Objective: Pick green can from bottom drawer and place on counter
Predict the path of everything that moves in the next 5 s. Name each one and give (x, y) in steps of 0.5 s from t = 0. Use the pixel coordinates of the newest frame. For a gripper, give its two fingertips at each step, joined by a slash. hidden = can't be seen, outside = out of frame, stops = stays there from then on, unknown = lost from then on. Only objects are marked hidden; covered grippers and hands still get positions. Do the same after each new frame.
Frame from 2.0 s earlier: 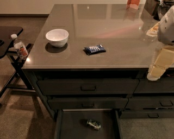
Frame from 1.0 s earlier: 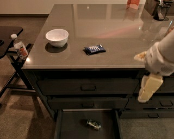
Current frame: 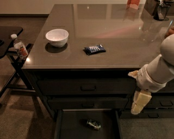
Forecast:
robot gripper: (129, 74)/(134, 113) (128, 81)/(131, 118) (129, 86)/(128, 120) (129, 89)/(125, 121) (127, 90)/(124, 122) (123, 97)/(120, 128) (117, 103)/(115, 132) (114, 105)/(111, 133) (112, 105)/(110, 132) (108, 108)/(106, 134) (104, 112)/(103, 138)

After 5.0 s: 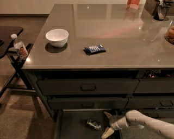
green can: (94, 125) (94, 125) (94, 125) (94, 125) (94, 125) (93, 125) (92, 126) (92, 126) (92, 127) (93, 127) (98, 129)
robot gripper: (104, 112)/(103, 138) (104, 113)/(101, 138) (102, 116)/(99, 138) (101, 116)/(96, 138) (99, 117)/(94, 138) (97, 118)/(92, 137) (94, 122)/(91, 132) (94, 122)/(91, 131) (93, 123)/(91, 131) (94, 123)/(92, 132) (99, 125)/(97, 135)

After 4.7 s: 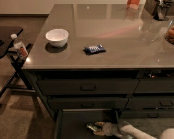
green can: (94, 128) (99, 130) (105, 130) (109, 127) (110, 122) (109, 121) (111, 112) (116, 102) (120, 98) (121, 97) (118, 96)
robot gripper: (95, 124)/(93, 132) (101, 125)/(99, 136) (106, 125)/(104, 136) (109, 122)/(108, 134) (110, 116)/(109, 129) (110, 115)/(108, 128) (112, 106)/(111, 119) (116, 97)/(115, 109) (120, 92)/(119, 105) (120, 90)/(121, 105) (117, 89)/(119, 105)

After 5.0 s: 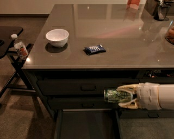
green can: (118, 96) (117, 89) (116, 86) (117, 81) (118, 62) (118, 47) (116, 45) (114, 40) (121, 34) (126, 21) (129, 12)
robot gripper: (117, 89)/(119, 105) (115, 82)/(117, 97) (114, 78)/(116, 94) (115, 73)/(117, 89) (115, 54)/(117, 70) (115, 40)/(117, 56) (114, 38)/(115, 53) (111, 34)/(111, 44) (107, 28)/(107, 32) (106, 28)/(106, 32) (105, 28)/(105, 32)

